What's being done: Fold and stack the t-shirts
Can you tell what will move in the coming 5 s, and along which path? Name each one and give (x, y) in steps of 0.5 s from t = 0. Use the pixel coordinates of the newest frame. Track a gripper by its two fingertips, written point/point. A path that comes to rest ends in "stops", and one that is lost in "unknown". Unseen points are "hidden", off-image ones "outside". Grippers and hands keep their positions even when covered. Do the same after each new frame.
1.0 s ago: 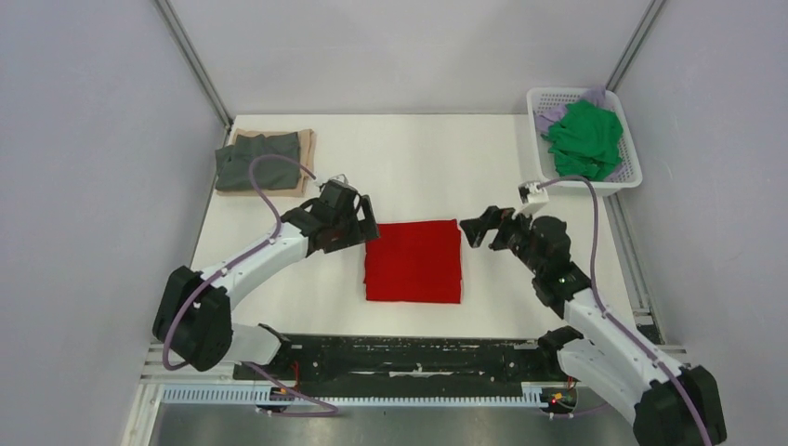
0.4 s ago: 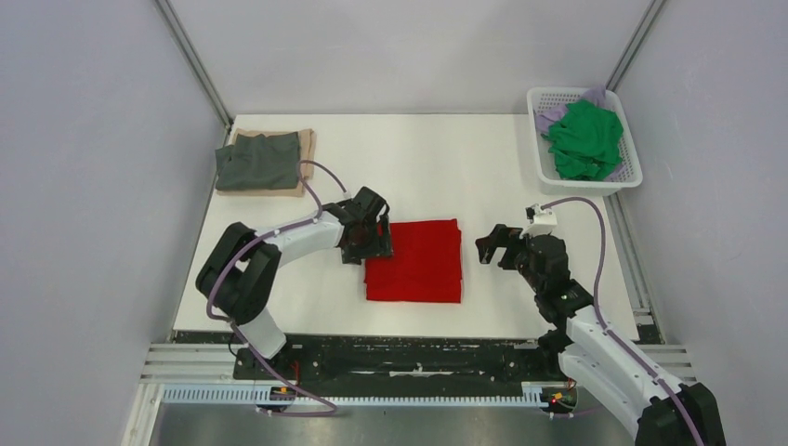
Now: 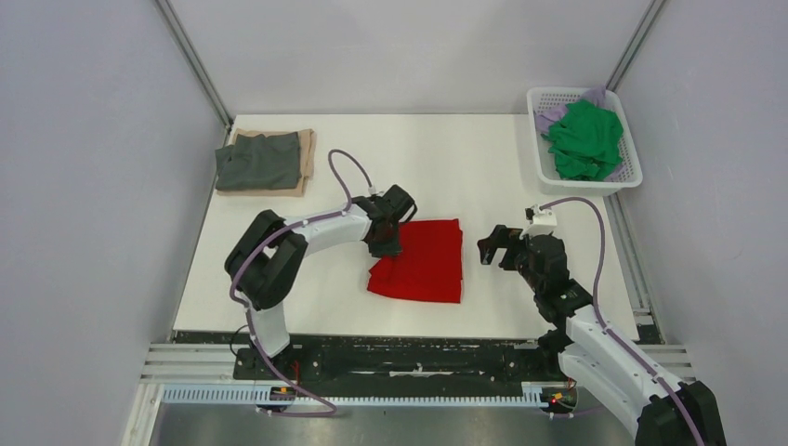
red folded t-shirt: (417, 260) (383, 221) (336, 169) (297, 146) (293, 137) (293, 136) (283, 153) (275, 155) (271, 155) stops
robot's left gripper: (387, 257)/(392, 257) (356, 206)/(356, 206) (309, 151)/(309, 151) (287, 123)/(287, 123) (285, 116)/(286, 117) (281, 109)/(282, 110) (271, 131)/(271, 131) (254, 136)/(254, 136) (238, 139)/(246, 141) (222, 133)/(255, 131) (238, 157)/(267, 146)
robot's right gripper: (479, 241)/(511, 242) (486, 242)/(519, 245) (496, 243)/(531, 248) (506, 242)/(542, 248) (510, 237)/(546, 244) (512, 233)/(549, 240) (516, 232)/(553, 241) (527, 232)/(564, 243) stops

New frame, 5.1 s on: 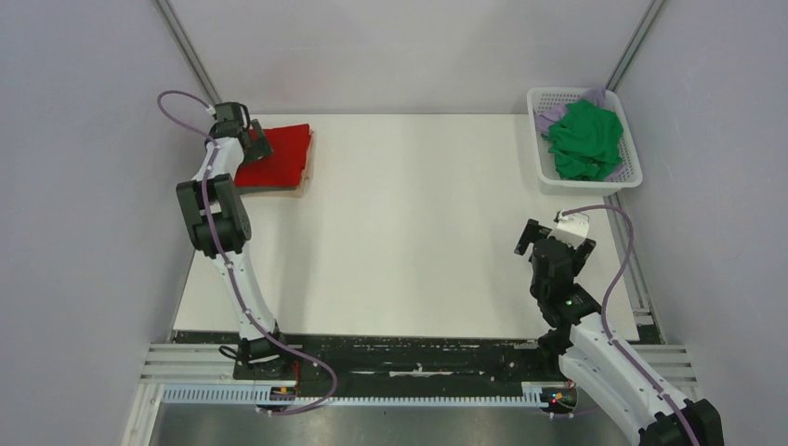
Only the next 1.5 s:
robot's left gripper: (238, 168)/(266, 155) (239, 169)/(264, 153) (270, 146)/(298, 128) (309, 245)/(340, 236)
robot's right gripper: (531, 232)/(568, 245) (530, 233)/(568, 245) (523, 239)/(560, 249) (519, 250)/(555, 259)

